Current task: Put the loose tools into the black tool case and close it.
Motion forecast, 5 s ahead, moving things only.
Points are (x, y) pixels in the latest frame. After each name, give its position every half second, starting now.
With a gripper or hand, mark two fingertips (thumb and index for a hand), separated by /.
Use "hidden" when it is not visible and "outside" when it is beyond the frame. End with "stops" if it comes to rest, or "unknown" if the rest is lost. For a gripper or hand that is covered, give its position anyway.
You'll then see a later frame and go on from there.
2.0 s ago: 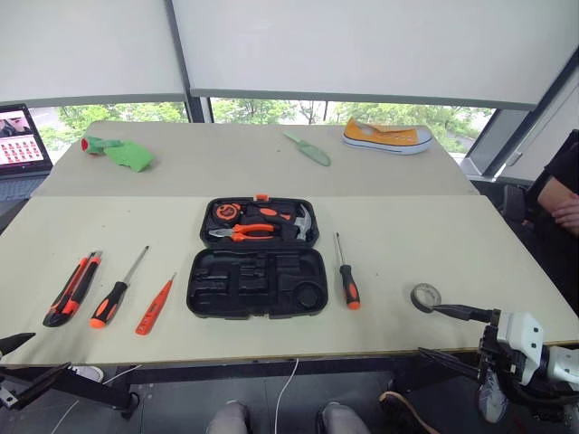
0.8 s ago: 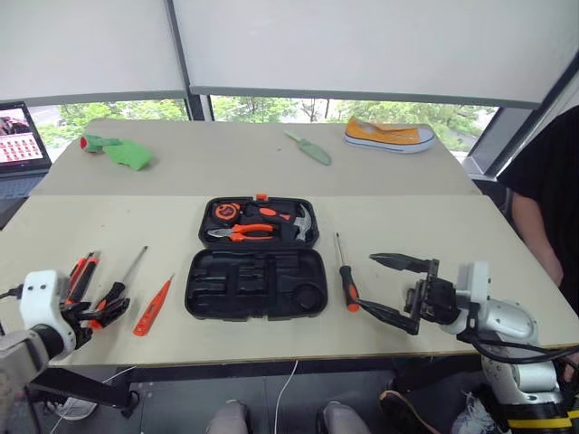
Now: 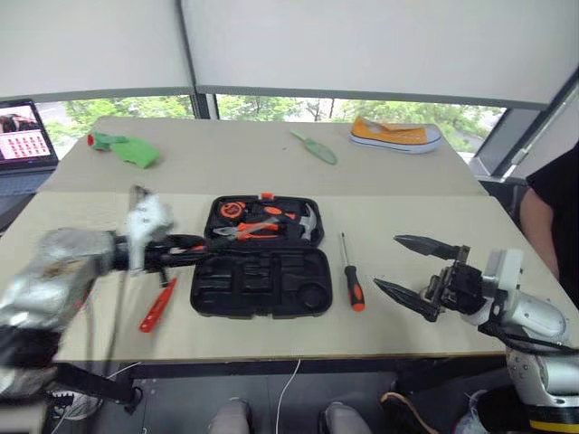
black and orange screwdriver: (226, 238) (246, 256) (250, 254) (252, 256) (250, 256) (250, 256) (250, 256) (248, 256) (242, 259) stops
black and orange screwdriver: (352, 277) (352, 277) (352, 277) (352, 277) (352, 277) (352, 277) (355, 270) (350, 244) (272, 259) (270, 268) (276, 264)
left gripper: (208, 240)/(215, 253) (237, 253)/(235, 261) (253, 247)/(254, 254) (261, 253)/(261, 259) (233, 219)/(245, 245) (175, 286)/(188, 324) (211, 275)/(222, 321) (201, 269)/(220, 309) (175, 265)/(200, 294) stops
right gripper: (394, 238)/(373, 279) (385, 231)/(365, 271) (386, 234)/(365, 270) (387, 235)/(366, 269) (414, 270)/(385, 289) (420, 295)/(385, 311) (371, 276)/(345, 283) (358, 250)/(350, 256) (290, 250)/(287, 267) (287, 260)/(284, 272) (292, 252)/(289, 268)

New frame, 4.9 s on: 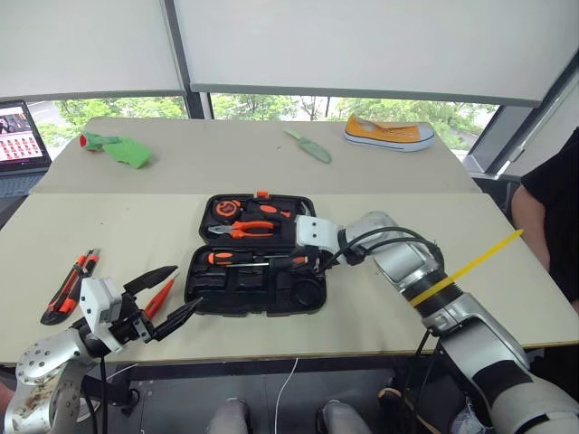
orange voltage tester pen: (155, 302) (155, 302) (155, 302) (149, 309) (147, 310) (147, 310) (171, 294) (201, 273) (223, 269) (227, 272) (225, 278)
left gripper: (178, 267)/(203, 297) (177, 264)/(203, 294) (176, 265)/(201, 294) (152, 268)/(180, 294) (41, 330)/(83, 344) (88, 311)/(123, 325) (140, 288)/(161, 303) (183, 271)/(189, 284) (210, 266)/(211, 277) (216, 267)/(215, 276) (214, 272)/(212, 284)
right gripper: (292, 255)/(289, 269) (290, 239)/(289, 267) (272, 255)/(273, 264) (260, 260)/(261, 265) (322, 259)/(319, 296) (332, 244)/(329, 293) (335, 243)/(331, 292) (339, 245)/(336, 295) (343, 248)/(339, 297) (347, 250)/(341, 299) (347, 251)/(340, 299)

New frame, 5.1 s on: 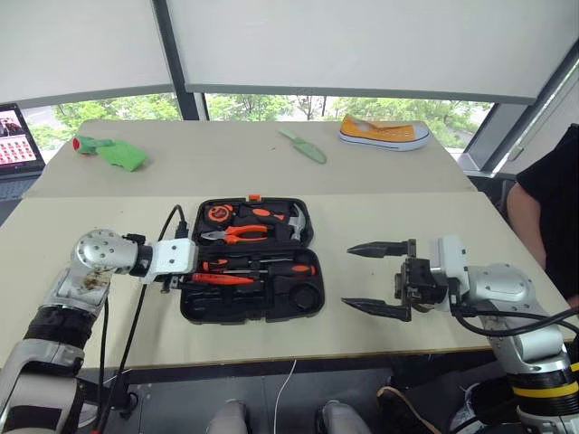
orange and black utility knife: (66, 292) (73, 287) (73, 287) (73, 287) (73, 287) (72, 288) (67, 291) (73, 287) (71, 288) (89, 291) (220, 288)
left gripper: (213, 273)/(211, 287) (230, 264)/(229, 270) (234, 273)/(227, 281) (236, 283)/(229, 288) (237, 267)/(235, 272) (230, 271)/(230, 280) (152, 271)/(165, 286) (2, 340)/(24, 345) (21, 290)/(62, 283) (85, 284)/(103, 288) (210, 275)/(215, 302)
right gripper: (346, 251)/(340, 299) (348, 253)/(343, 300) (349, 255)/(343, 301) (347, 259)/(341, 304) (346, 259)/(339, 304) (348, 261)/(340, 304) (350, 257)/(341, 301) (341, 266)/(335, 317) (330, 262)/(326, 316) (332, 263)/(329, 317) (374, 274)/(371, 326)

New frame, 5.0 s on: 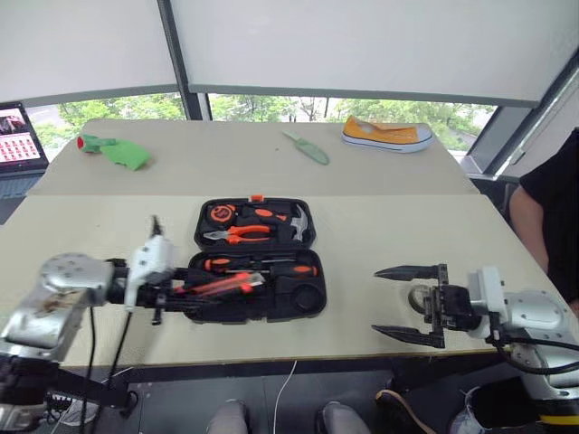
orange and black utility knife: (220, 288) (242, 298) (251, 304) (249, 305) (251, 307) (251, 307) (246, 309) stops
roll of black tape: (423, 299) (423, 299) (423, 299) (423, 299) (423, 299) (423, 299) (420, 298) (419, 297) (427, 301) (368, 276) (313, 296)
left gripper: (210, 275)/(215, 302) (233, 289)/(233, 308) (242, 296)/(246, 313) (252, 275)/(251, 288) (257, 293)/(253, 298) (259, 299)/(253, 305) (216, 267)/(222, 307) (220, 286)/(230, 327) (246, 293)/(257, 332) (238, 282)/(251, 327) (226, 287)/(242, 330)
right gripper: (374, 274)/(371, 326) (368, 276)/(365, 328) (366, 271)/(361, 324) (363, 265)/(355, 313) (365, 269)/(356, 315) (379, 269)/(366, 313) (455, 288)/(430, 323) (466, 305)/(440, 331) (424, 303)/(408, 322) (367, 278)/(365, 288) (310, 298)/(306, 308)

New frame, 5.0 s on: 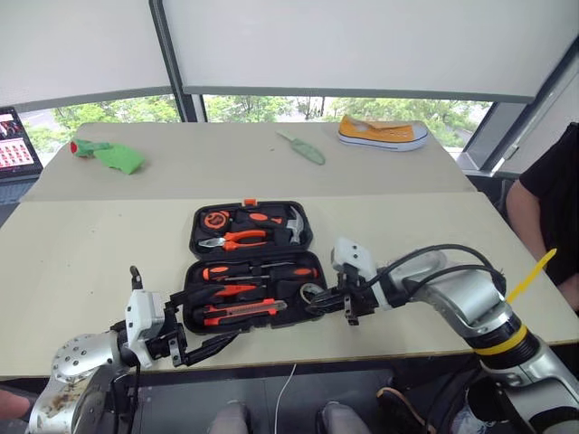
black and orange screwdriver: (238, 269) (238, 269) (238, 269) (238, 269) (252, 278) (252, 282) (250, 282) (250, 279) (249, 273) (252, 276) hidden
black and orange screwdriver: (276, 275) (276, 275) (276, 275) (276, 275) (289, 286) (288, 294) (287, 294) (285, 290) (283, 281) (287, 286) hidden
orange voltage tester pen: (225, 291) (225, 291) (225, 291) (225, 291) (237, 298) (235, 303) (233, 304) (233, 299) (232, 290) (235, 295) hidden
orange and black utility knife: (242, 312) (242, 312) (242, 312) (242, 312) (253, 323) (250, 329) (248, 329) (246, 325) (244, 313) (249, 319) hidden
roll of black tape: (313, 296) (308, 297) (310, 298) (308, 300) (322, 314) (320, 325) (318, 325) (317, 321) (315, 307) (318, 315) hidden
black tool case: (253, 269) (253, 269) (253, 269) (253, 269) (266, 277) (266, 283) (264, 283) (263, 280) (261, 268) (264, 281) (266, 302)
left gripper: (226, 287)/(242, 330) (221, 288)/(239, 329) (201, 276)/(217, 304) (181, 256)/(185, 259) (206, 264)/(209, 269) (174, 266)/(192, 278) (191, 241)/(215, 247) (215, 240)/(223, 244) (204, 237)/(210, 242) (185, 252)/(193, 258) (156, 267)/(168, 274)
right gripper: (310, 298)/(306, 308) (305, 300)/(301, 310) (306, 283)/(305, 295) (314, 247)/(314, 250) (319, 259)/(319, 264) (349, 266)/(342, 279) (318, 243)/(318, 250) (317, 242)/(316, 249) (321, 238)/(320, 244) (344, 252)/(341, 263) (366, 288)/(360, 307)
human hand on the right: outside outside outside (569, 373)/(567, 395) outside (558, 269)/(549, 259) (546, 259)/(537, 258) (546, 260)/(537, 260) (565, 238)/(567, 249) (548, 245)/(556, 259) (547, 247)/(562, 257)

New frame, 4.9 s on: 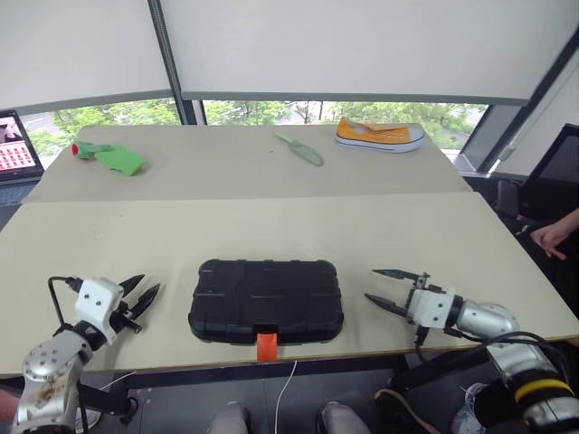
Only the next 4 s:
black tool case: (266, 302) (265, 297) (263, 281) (265, 274) stops
left gripper: (145, 275)/(160, 284) (190, 246)/(193, 250) (204, 262)/(206, 269) (243, 263)/(246, 269) (269, 267)/(270, 272) stops
right gripper: (372, 270)/(365, 294) (343, 332)/(342, 336) (321, 297)/(321, 302) (327, 290)/(327, 294) (313, 294)/(313, 298) (300, 296)/(300, 300) (296, 296)/(296, 300) (293, 296)/(293, 300) (290, 296)/(290, 300)
human hand on the right: (548, 248)/(564, 259) (543, 246)/(558, 254) (539, 244)/(556, 251) (542, 246)/(560, 252) (544, 247)/(562, 253) (541, 246)/(559, 251) stops

